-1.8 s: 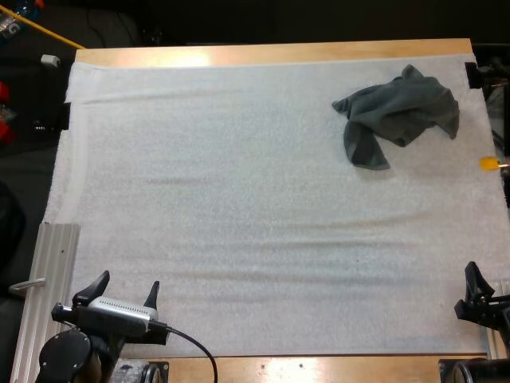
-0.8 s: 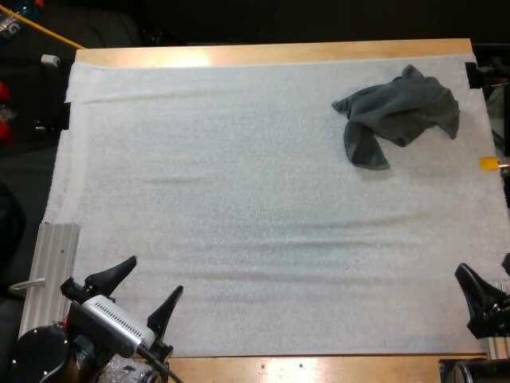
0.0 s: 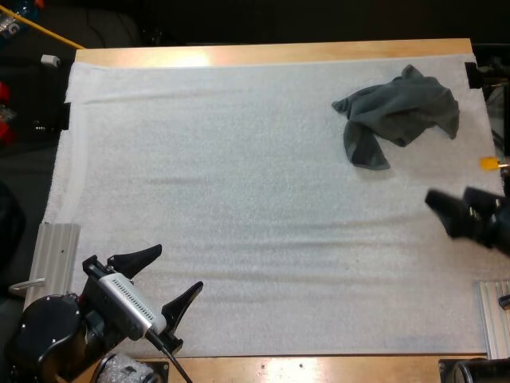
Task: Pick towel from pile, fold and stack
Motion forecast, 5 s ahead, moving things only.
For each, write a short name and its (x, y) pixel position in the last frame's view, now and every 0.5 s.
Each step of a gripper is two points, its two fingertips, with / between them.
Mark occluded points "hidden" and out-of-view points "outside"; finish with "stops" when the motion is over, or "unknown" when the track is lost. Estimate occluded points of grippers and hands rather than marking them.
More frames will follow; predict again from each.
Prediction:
dark gray towel: (389, 117) (389, 117) (389, 117) (389, 117) (387, 117) (384, 145) (370, 176) (329, 218) (310, 242) (318, 235) (318, 235)
robot's left gripper: (166, 252)/(201, 283) (166, 252)/(201, 283) (166, 253)/(201, 283) (168, 254)/(202, 285) (168, 255)/(203, 285) (170, 256)/(204, 287) (170, 257)/(204, 287) (170, 257)/(204, 287) (170, 257)/(204, 287) (170, 265)/(204, 294) (168, 285)/(201, 311)
robot's right gripper: (429, 198)/(471, 182) (420, 116)/(454, 126) (387, 105)/(416, 121) (383, 89)/(412, 105) (385, 99)/(386, 99) (385, 79)/(385, 79) (388, 136)/(389, 136) (312, 179)/(312, 179) (356, 201)/(364, 197) (370, 192)/(403, 178) (327, 233)/(352, 214)

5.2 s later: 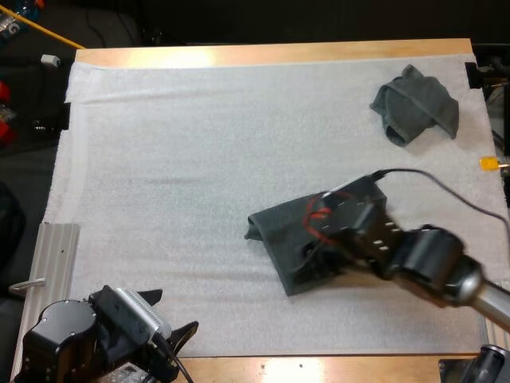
dark gray towel: (318, 235) (318, 235) (318, 235) (319, 235) (332, 241) (347, 262) (347, 265) stops
robot's left gripper: (166, 296)/(199, 321) (164, 305)/(197, 330) (164, 305)/(197, 330) (163, 309)/(196, 333) (163, 309)/(196, 333) (173, 302)/(204, 328) (198, 289)/(227, 309) (235, 260)/(262, 274) (261, 262)/(287, 278) (267, 260)/(293, 274) (281, 270)/(285, 271)
robot's right gripper: (297, 246)/(320, 223) (267, 284)/(285, 261) (278, 290)/(295, 268) (290, 272)/(291, 271) (334, 271)/(335, 270) (360, 310)/(361, 309) (369, 321)/(370, 321) (359, 309)/(359, 308) stops

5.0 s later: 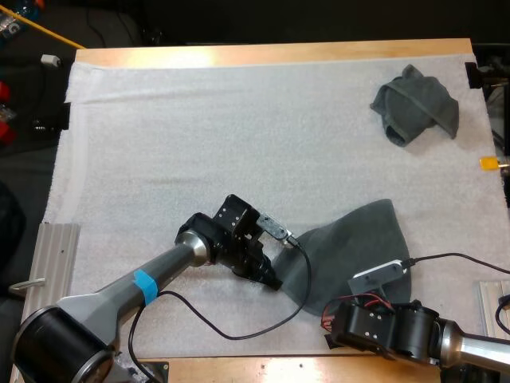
dark gray towel: (348, 266) (336, 254) (314, 274) (297, 298) (299, 284) (300, 262) (300, 257) (301, 249) stops
robot's left gripper: (281, 270)/(285, 271) (280, 254)/(281, 255) (252, 259)/(253, 260) (226, 292)/(227, 292) (238, 243)/(239, 244) (243, 205)/(244, 205) (255, 194)/(256, 194) (255, 171)/(278, 169) (233, 173)/(260, 179) (202, 217)/(231, 226) (196, 261)/(223, 268)
robot's right gripper: (358, 309)/(359, 308) (369, 287)/(370, 286) (368, 257)/(370, 256) (355, 279)/(356, 278) (349, 241)/(350, 240) (351, 197)/(352, 197) (359, 191)/(361, 191) (344, 178)/(379, 169) (370, 184)/(404, 174) (370, 253)/(404, 241) (352, 307)/(384, 300)

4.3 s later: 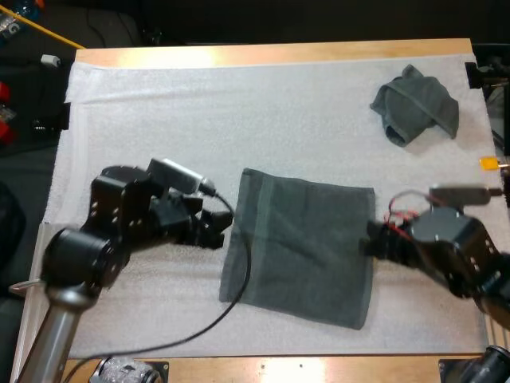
robot's left gripper: (213, 199)/(242, 207) (196, 247)/(224, 255) (195, 268)/(222, 275) (197, 269)/(224, 276) (197, 269)/(224, 276) (197, 268)/(224, 277) (213, 268)/(238, 280) (225, 291)/(248, 298) (234, 288)/(258, 290) (242, 293)/(263, 291) (248, 306)/(249, 305)
robot's right gripper: (369, 220)/(404, 209) (362, 294)/(395, 284) (353, 316)/(383, 315) (353, 320)/(368, 322) (351, 311)/(365, 315) (355, 313)/(355, 313) (368, 309)/(369, 309) (373, 311)/(373, 311) stops

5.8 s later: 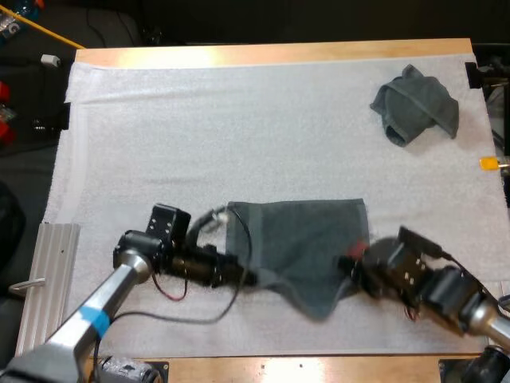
dark gray towel: (297, 252) (297, 241) (297, 239) (297, 241) (296, 242) (296, 243) (297, 240) (297, 236) (297, 232) stops
robot's left gripper: (261, 278)/(261, 278) (250, 235)/(250, 234) (251, 235)/(251, 234) (252, 280)/(253, 280) (252, 281)/(253, 280) (252, 281)/(253, 280) (254, 278)/(255, 277) (260, 244)/(261, 244) (252, 217)/(252, 216) (244, 214)/(259, 207) (240, 204)/(260, 199)
robot's right gripper: (353, 267)/(353, 267) (360, 227)/(360, 227) (357, 230)/(366, 232) (364, 249)/(388, 247) (351, 242)/(369, 241) (351, 239)/(359, 238) (356, 225)/(356, 225) (373, 227)/(374, 227) (375, 208)/(375, 208) (349, 203)/(378, 202) (358, 205)/(390, 195)

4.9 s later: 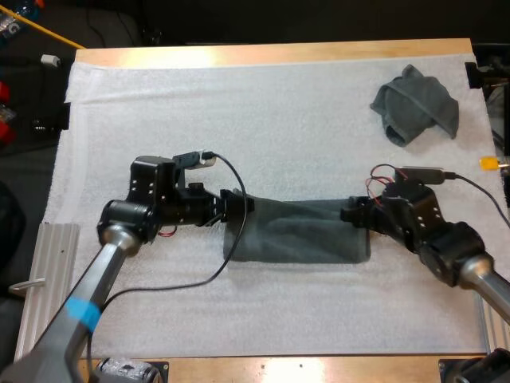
dark gray towel: (296, 230) (296, 230) (296, 230) (296, 230) (296, 230) (296, 230) (329, 234) (328, 235) (307, 237) (303, 238) (303, 238)
robot's left gripper: (243, 203)/(262, 195) (222, 228)/(244, 228) (210, 248)/(234, 249) (209, 252)/(234, 253) (209, 252)/(234, 253) (209, 252)/(234, 253) (209, 253)/(234, 253) (209, 255)/(233, 256) (214, 258)/(237, 259) stops
robot's right gripper: (354, 200)/(385, 191) (370, 234)/(402, 224) (363, 231)/(390, 229) (356, 238)/(382, 237) (357, 239)/(370, 239) (367, 235)/(367, 235) (411, 232)/(411, 232) (373, 209)/(373, 209) (294, 223)/(294, 223) (271, 233)/(271, 233) (255, 241)/(281, 228)

